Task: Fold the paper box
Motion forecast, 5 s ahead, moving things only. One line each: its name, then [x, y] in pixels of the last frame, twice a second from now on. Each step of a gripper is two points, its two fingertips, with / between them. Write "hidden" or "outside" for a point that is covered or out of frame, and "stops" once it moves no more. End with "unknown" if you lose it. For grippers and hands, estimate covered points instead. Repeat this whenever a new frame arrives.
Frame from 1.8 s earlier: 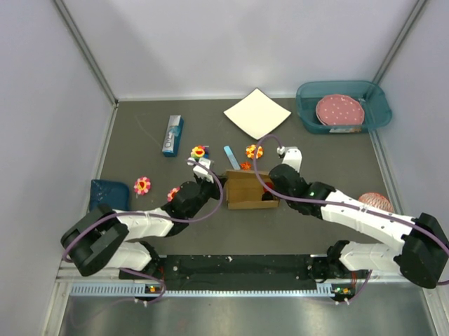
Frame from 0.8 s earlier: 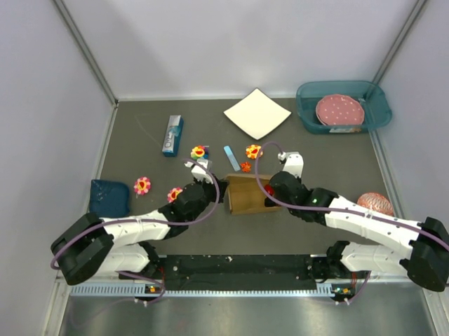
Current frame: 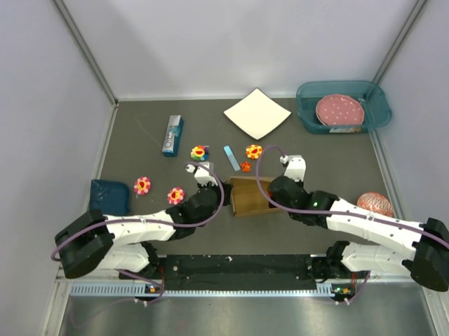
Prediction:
brown cardboard box: [257, 196] [258, 198] [256, 197] [255, 196] [255, 196] [254, 197] [253, 197] [255, 198] [255, 199] [254, 201] [248, 202]
small red and black toy: [272, 200] [272, 204] [256, 203] [240, 202] [244, 203] [245, 204] [243, 204] [242, 204] [241, 203] [240, 205] [238, 206]
robot's left gripper: [232, 185]/[232, 185] [231, 187]/[231, 187] [227, 185]/[227, 185] [227, 184]/[227, 184] [228, 184]/[228, 184] [228, 184]/[228, 184] [228, 185]/[228, 185] [230, 185]/[230, 185] [231, 185]/[231, 185] [221, 189]/[228, 189] [218, 190]/[222, 190]
robot's right gripper: [283, 190]/[283, 190] [284, 191]/[292, 190] [286, 190]/[300, 188] [281, 194]/[294, 191] [278, 191]/[286, 190] [280, 192]/[281, 191] [280, 193]/[280, 193] [280, 193]/[280, 193] [281, 193]/[281, 193] [279, 194]/[279, 194] [273, 196]/[273, 196]

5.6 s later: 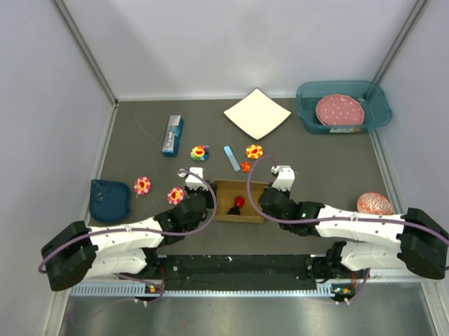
brown cardboard box: [240, 202] [240, 202] [242, 203] [240, 201] [235, 191] [237, 184] [237, 186] [238, 188] stops
small red and black toy: [236, 206] [241, 206] [245, 208] [245, 207] [239, 199] [240, 192] [240, 191] [234, 191] [234, 192] [233, 194] [229, 195]
robot's left gripper: [211, 185]/[215, 185] [215, 185]/[215, 185] [217, 189]/[217, 189] [215, 188]/[215, 188] [210, 175]/[210, 175] [214, 169]/[214, 169] [213, 172]/[213, 172] [213, 174]/[213, 174] [213, 176]/[213, 176] stops
robot's right gripper: [265, 197]/[265, 197] [266, 197]/[266, 197] [267, 197]/[267, 197] [266, 198]/[266, 198] [262, 190]/[262, 190] [262, 182]/[262, 182] [260, 181]/[260, 181] [261, 185]/[261, 185] [260, 188]/[260, 188] [262, 191]/[266, 191] [264, 187]/[275, 187]

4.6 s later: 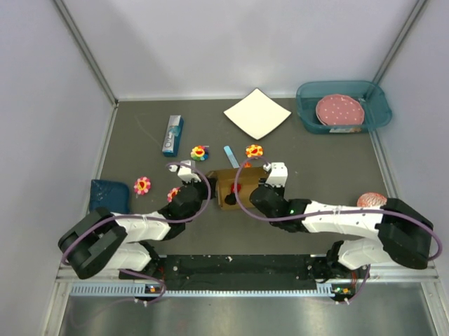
brown cardboard box: [242, 188] [238, 191] [239, 190] [241, 188] [243, 188] [243, 189] [243, 190] [245, 190] [248, 192] stops
robot's left gripper: [216, 178]/[216, 178] [216, 178]/[216, 178] [215, 177]/[215, 177] [215, 177]/[215, 177] [209, 178]/[216, 179] [205, 175]/[215, 175] [211, 178]/[221, 180] [216, 181]/[218, 181] [220, 183]/[220, 183] [229, 188]/[229, 188] [224, 185]/[224, 185]
robot's right gripper: [262, 190]/[268, 190] [265, 187]/[276, 186] [265, 181]/[273, 180] [270, 182]/[270, 182] [271, 183]/[271, 183] [272, 185]/[272, 185] [272, 185]/[272, 185] [271, 185]/[271, 185] [271, 186]/[271, 186] [275, 188]/[275, 188] [272, 191]/[272, 191]

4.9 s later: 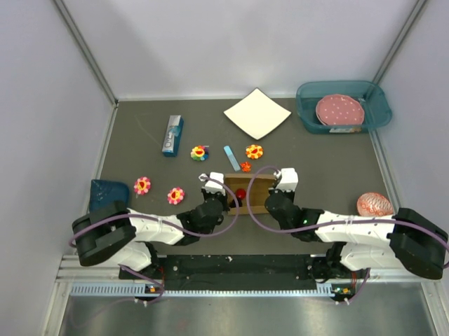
brown cardboard box: [250, 195] [241, 187] [238, 190] [238, 192] [238, 193] [240, 193] [241, 193] [242, 193] [243, 192] stops
small red and black toy: [238, 198] [239, 193] [255, 193] [255, 194] [256, 195] [254, 195] hidden hidden hidden hidden hidden
robot's left gripper: [226, 187]/[226, 187] [218, 176]/[218, 176] [215, 183]/[215, 183] [216, 184]/[216, 184] [216, 187]/[216, 187] [216, 187]/[216, 187] [216, 187]/[216, 187] [215, 188]/[215, 188] [210, 189]/[214, 190] [196, 193]/[200, 192] [191, 175]/[195, 173]
robot's right gripper: [274, 190]/[274, 190] [263, 190]/[263, 190] [261, 192]/[261, 192] [261, 192]/[261, 192] [261, 195]/[262, 195] [261, 193]/[268, 192] [270, 189]/[279, 188] [241, 176]/[251, 172] [243, 190]/[253, 187] stops

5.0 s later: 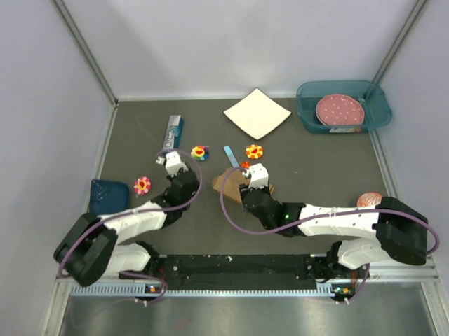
brown cardboard box: [244, 190] [246, 190] [248, 191] [250, 195] [251, 196] [251, 197] [253, 199] [256, 200] [265, 203] [271, 204] [272, 204]
robot's left gripper: [190, 175]/[194, 174] [222, 174]/[222, 174] [223, 184]/[223, 184] [223, 192]/[223, 192] [223, 194]/[223, 194] [223, 193]/[223, 193] [222, 193]/[222, 193] [221, 192]/[221, 192] [225, 184]/[225, 184] stops
robot's right gripper: [244, 192]/[253, 189] [243, 193]/[253, 189] [243, 194]/[253, 190] [235, 179]/[245, 176] [229, 188]/[237, 184] [231, 188]/[239, 184] [229, 184]/[235, 181] [233, 186]/[236, 185] [239, 193]/[247, 189] [249, 180]/[257, 177] [250, 190]/[257, 187]

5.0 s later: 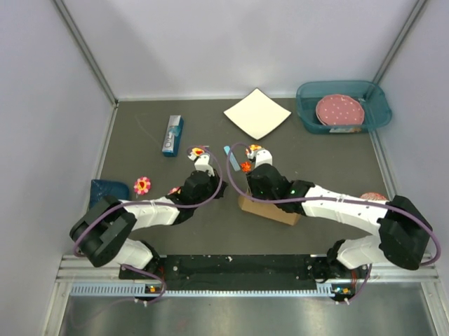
robot's left gripper: [226, 184]/[226, 184] [232, 178]/[232, 178] [231, 182]/[236, 182] [240, 182]/[246, 182] [244, 191]/[251, 191] [247, 197]/[251, 198] [249, 195]/[252, 196] [250, 192]/[254, 192] [240, 195]/[245, 196] [231, 189]/[238, 190] [242, 196]/[247, 197]
robot's right gripper: [250, 190]/[257, 187] [276, 180]/[292, 180] [285, 199]/[302, 204] [286, 203]/[304, 210] [286, 202]/[303, 210] [285, 203]/[302, 211] [287, 205]/[305, 212] [284, 185]/[297, 188] [267, 205]/[270, 205] stops

